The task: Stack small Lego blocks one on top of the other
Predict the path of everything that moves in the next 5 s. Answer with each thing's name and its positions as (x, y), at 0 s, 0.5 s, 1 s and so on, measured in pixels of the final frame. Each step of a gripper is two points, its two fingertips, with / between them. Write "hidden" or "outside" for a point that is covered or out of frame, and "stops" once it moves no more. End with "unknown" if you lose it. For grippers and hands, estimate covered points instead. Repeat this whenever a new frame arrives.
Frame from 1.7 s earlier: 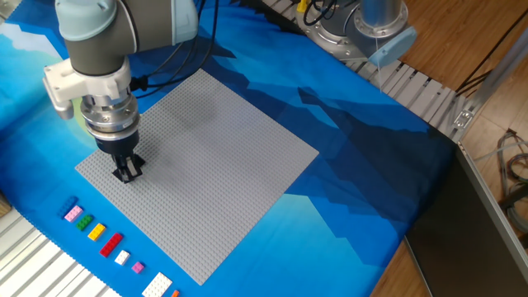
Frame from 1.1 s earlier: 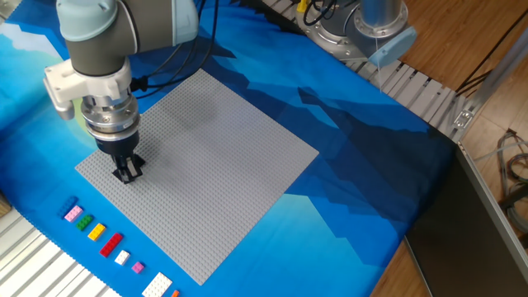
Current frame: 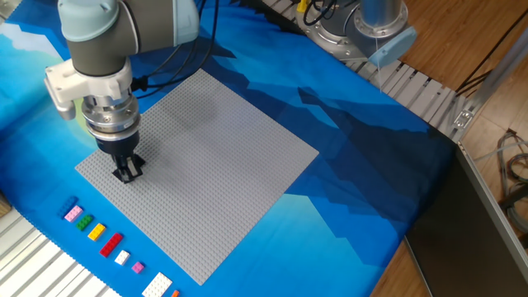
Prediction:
gripper: (128, 180)/(128, 179) (129, 179)/(128, 179) (129, 179)/(128, 178) (129, 178)/(129, 178) (129, 178)/(129, 178) (129, 178)/(128, 178) (129, 176)/(129, 176) (127, 171)/(127, 171) (125, 169)/(124, 169) (124, 170)/(124, 169) (128, 168)/(128, 168)

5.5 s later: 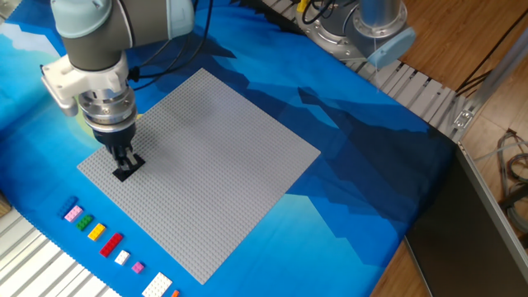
gripper: (130, 167)/(130, 167) (130, 165)/(130, 164) (132, 161)/(132, 160) (134, 161)/(134, 160) (133, 164)/(133, 164) (132, 166)/(131, 166) (131, 164)/(131, 164) (124, 146)/(123, 146) (89, 126)/(89, 126) (63, 110)/(63, 110) (57, 108)/(57, 107)

